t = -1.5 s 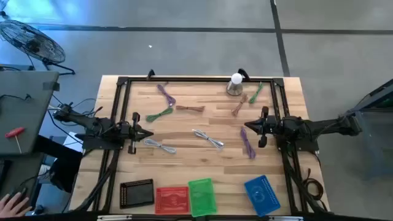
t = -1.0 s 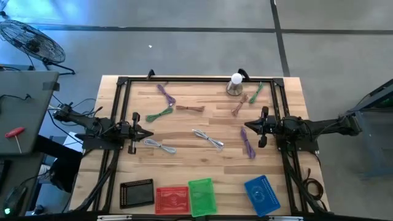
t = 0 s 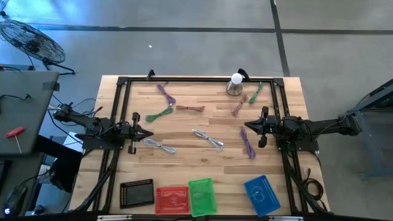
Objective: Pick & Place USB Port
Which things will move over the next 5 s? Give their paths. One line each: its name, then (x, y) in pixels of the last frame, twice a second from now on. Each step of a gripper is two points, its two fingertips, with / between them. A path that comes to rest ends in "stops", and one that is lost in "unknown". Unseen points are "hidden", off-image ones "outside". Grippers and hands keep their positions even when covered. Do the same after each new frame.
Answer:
purple coiled cable: (247, 143) (247, 143) (247, 143) (247, 143) (247, 143) (247, 143) (247, 143) (230, 139) (210, 141) (204, 140) (200, 141)
robot's left gripper: (154, 135)/(154, 135) (154, 135)/(154, 135) (153, 137)/(153, 137) (154, 135)/(154, 135) (154, 131)/(154, 134) (154, 129)/(154, 135) (154, 129)/(153, 136) (153, 128)/(153, 135) (150, 132)/(148, 140) (177, 136)/(176, 145) (193, 137)/(194, 146)
robot's right gripper: (244, 124)/(244, 124) (244, 124)/(244, 124) (249, 117)/(249, 117) (246, 122)/(248, 116) (249, 135)/(253, 130) (245, 143)/(249, 139) (246, 141)/(249, 137) (228, 137)/(228, 137) (202, 142)/(202, 142) (197, 140)/(197, 139) (198, 145)/(198, 145)

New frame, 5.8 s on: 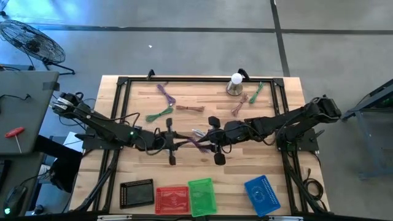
purple coiled cable: (193, 145) (166, 150) (139, 180) (137, 195) (140, 170) (151, 152) (144, 159) hidden hidden hidden hidden
robot's left gripper: (192, 138)/(192, 139) (159, 150)/(159, 151) (127, 177)/(127, 178) (128, 192)/(128, 193) (123, 176)/(123, 177) (144, 147)/(144, 148) (151, 157)/(151, 158) (133, 182)/(133, 183) (138, 191)/(138, 192) (140, 192)/(139, 193) (145, 185)/(145, 186)
robot's right gripper: (197, 148)/(197, 144) (198, 148)/(197, 143) (197, 147)/(197, 143) (197, 145)/(197, 141) (197, 144)/(197, 139) (197, 141)/(197, 136) (197, 141)/(197, 136) (198, 136)/(198, 132) (198, 139)/(198, 134) (198, 142)/(198, 138) (199, 142)/(199, 138)

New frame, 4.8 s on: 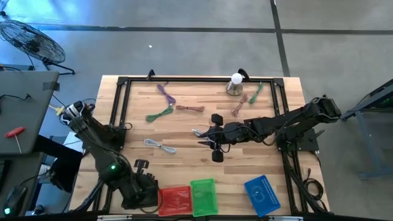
white coiled cable: (160, 146) (160, 146) (160, 146) (160, 146) hidden (160, 146) (160, 146) (167, 144) (177, 147) (184, 155) (191, 154)
robot's left gripper: (145, 188)/(145, 189) (146, 181)/(145, 184) (148, 177)/(148, 185) (152, 148)/(151, 156) (164, 144)/(161, 150) (165, 143)/(163, 149) (164, 144)/(162, 150) (166, 142)/(166, 142) (184, 139)/(184, 139) (192, 156)/(192, 156) (197, 154)/(197, 154)
robot's right gripper: (198, 142)/(198, 138) (200, 143)/(200, 138) (200, 143)/(200, 138) (201, 149)/(201, 144) (205, 161)/(203, 157) (206, 160)/(204, 155) (206, 160)/(204, 155) (205, 160)/(204, 156) (207, 144)/(207, 139) (202, 150)/(201, 144) (199, 158)/(197, 148)

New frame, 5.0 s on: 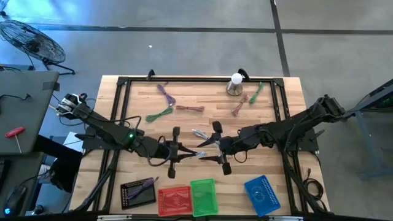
white coiled cable: (191, 154) (197, 154) (222, 148) (247, 169) (263, 176) hidden (257, 195) stops
robot's left gripper: (197, 154)/(197, 154) (198, 153)/(198, 156) (193, 150)/(192, 157) (186, 145)/(185, 152) (184, 145)/(184, 151) (184, 145)/(184, 151) (183, 147)/(183, 153) (181, 146)/(181, 152) (172, 143)/(173, 149) (168, 141)/(168, 147) (168, 138)/(168, 144)
robot's right gripper: (199, 158)/(197, 148) (199, 155)/(198, 154) (214, 148)/(214, 148) (242, 168)/(242, 167) (258, 178)/(258, 178) (260, 191)/(260, 191) (256, 188)/(259, 185) (247, 164)/(251, 159) (257, 96)/(262, 94) (251, 84)/(256, 84) (258, 95)/(262, 96)

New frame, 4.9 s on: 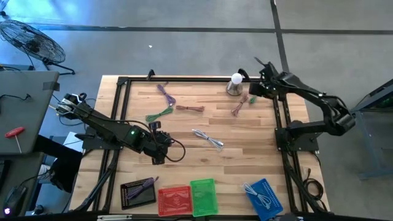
green coiled cable: (255, 93) (255, 93) (255, 93) (255, 93) (255, 93) (255, 93) (255, 93) hidden hidden (259, 91) (235, 107)
robot's left gripper: (168, 139)/(168, 145) (168, 138)/(169, 144) (166, 139)/(167, 145) (166, 139)/(166, 145) (166, 139)/(166, 145) (166, 139)/(166, 145) (165, 143)/(165, 148) (164, 145)/(165, 150) (166, 144)/(166, 150) (178, 140)/(179, 146) (196, 154)/(194, 163)
robot's right gripper: (258, 95)/(262, 96) (253, 96)/(257, 98) (254, 97)/(257, 97) (252, 96)/(255, 97) (252, 101)/(255, 102) (251, 101)/(254, 102) (253, 101)/(253, 101) (255, 105)/(255, 105) (259, 102)/(259, 102) (263, 106)/(263, 106) (243, 120)/(243, 120)

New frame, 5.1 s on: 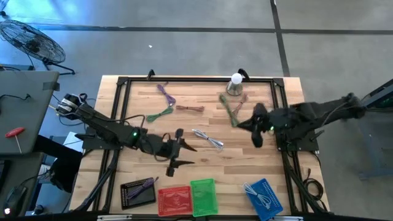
green coiled cable: (229, 110) (208, 140) (206, 148) (206, 147) (204, 149) (199, 155) (195, 186) (198, 197) (202, 195) stops
robot's left gripper: (198, 152)/(195, 163) (203, 144)/(200, 160) (209, 140)/(207, 155) (209, 141)/(207, 156) (210, 137)/(209, 148) (208, 149)/(208, 149) (194, 193)/(194, 194) (208, 200)/(208, 201) (209, 197)/(209, 198) (206, 198)/(207, 201) (206, 196)/(208, 203)
robot's right gripper: (237, 126)/(237, 126) (219, 150)/(219, 150) (218, 155)/(218, 155) (218, 154)/(218, 154) (218, 154)/(218, 154) (217, 156)/(217, 153) (218, 152)/(217, 147) (220, 161)/(219, 156) (225, 170)/(223, 165) stops

